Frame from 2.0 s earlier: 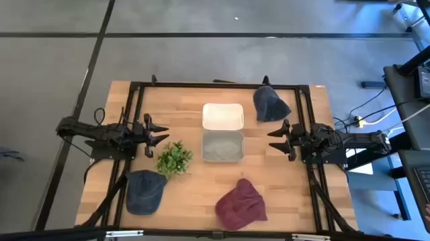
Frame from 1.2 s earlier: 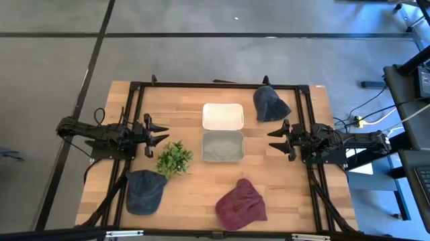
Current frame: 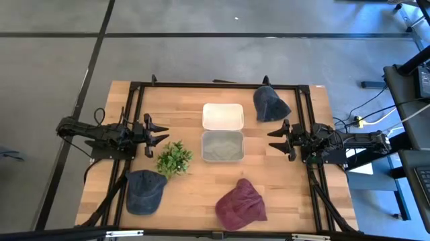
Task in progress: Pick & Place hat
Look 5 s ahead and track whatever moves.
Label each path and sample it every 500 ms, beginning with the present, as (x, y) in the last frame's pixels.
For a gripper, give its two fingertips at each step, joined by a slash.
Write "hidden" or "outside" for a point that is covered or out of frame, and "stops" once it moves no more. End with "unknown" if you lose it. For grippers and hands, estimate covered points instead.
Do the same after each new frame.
robot's right gripper: (269, 144)/(267, 135) (268, 141)/(267, 132) (269, 127)/(270, 122) (273, 117)/(276, 113) (274, 115)/(277, 111) (278, 112)/(279, 108) (277, 110)/(280, 100) (256, 166)/(262, 159) (252, 198)/(262, 190) (253, 201)/(262, 193) (258, 197)/(262, 194)

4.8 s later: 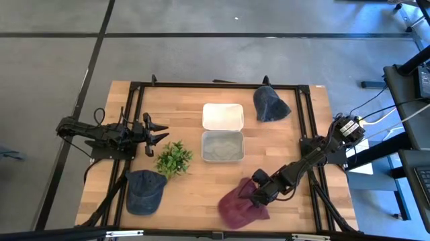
maroon cap: (243, 205) (243, 203) (251, 183) (253, 145) (241, 105) (230, 106) (228, 109) (227, 108) (226, 109) (224, 112) (223, 113)
robot's right gripper: (256, 198)/(262, 194) (260, 194)/(260, 193) (260, 181)/(260, 180) (258, 150)/(259, 150) (250, 100)/(250, 100) (238, 94)/(238, 93) (233, 97)/(233, 96) (229, 98)/(229, 97) (227, 98)/(227, 98) (223, 105)/(223, 104) (220, 107)/(220, 105)

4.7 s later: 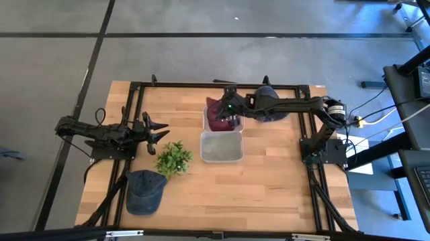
robot's right gripper: (221, 105)/(221, 105) (221, 107)/(221, 102) (230, 107)/(232, 100) (260, 107)/(267, 107) (267, 112)/(272, 116) (269, 113)/(273, 119) (270, 117)/(273, 123) (270, 119)/(272, 125) stops

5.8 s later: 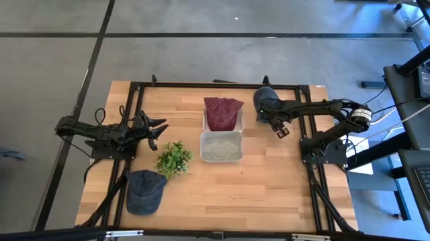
navy blue cap: (270, 105) (270, 106) (269, 107) (263, 115) (258, 120) (258, 120) (258, 119) (258, 119) (268, 116) (280, 110) (278, 109)
robot's right gripper: (268, 120)/(271, 126) (268, 121)/(269, 124) (270, 123)/(270, 123) (266, 134)/(266, 134) (265, 136)/(266, 137) (265, 136)/(266, 136) (266, 132)/(267, 132) (266, 131)/(266, 131) (277, 116)/(277, 116) (278, 83)/(278, 83) (276, 86)/(277, 85)

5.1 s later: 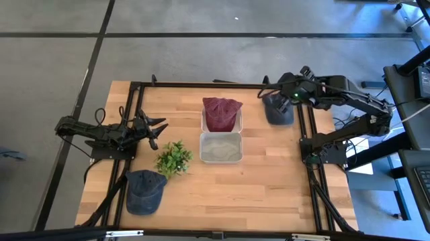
navy blue cap: (278, 109) (278, 109) (278, 109) (278, 109) (278, 109) (278, 109) (277, 110) (278, 107) (272, 105) (249, 109) (228, 130)
robot's right gripper: (278, 87)/(279, 87) (282, 84)/(289, 79) (284, 87)/(293, 85) (286, 95)/(293, 94) (287, 93)/(294, 93) (286, 103)/(293, 103) (283, 106)/(286, 106) (288, 101)/(289, 101) (281, 96)/(281, 96) (261, 101)/(261, 101) (240, 130)/(240, 130)

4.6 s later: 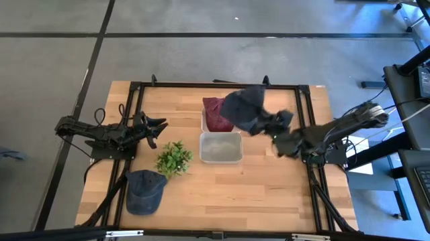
navy blue cap: (245, 110) (224, 135) (218, 139) (220, 140) (223, 140) stops
robot's left gripper: (166, 120)/(167, 123) (166, 120)/(168, 124) (166, 120)/(168, 124) (166, 120)/(168, 124) (166, 120)/(168, 124) (167, 122)/(168, 126) (171, 131)/(170, 134) (171, 127)/(172, 130) (172, 130)/(173, 133) stops
robot's right gripper: (257, 107)/(257, 106) (236, 132)/(237, 132) (229, 137)/(229, 137) (227, 137)/(228, 137) (227, 136)/(228, 136) (225, 136)/(230, 135) (221, 131)/(224, 126) (230, 127)/(231, 121) (214, 120)/(215, 114) (220, 122)/(221, 116) (227, 124)/(227, 118)

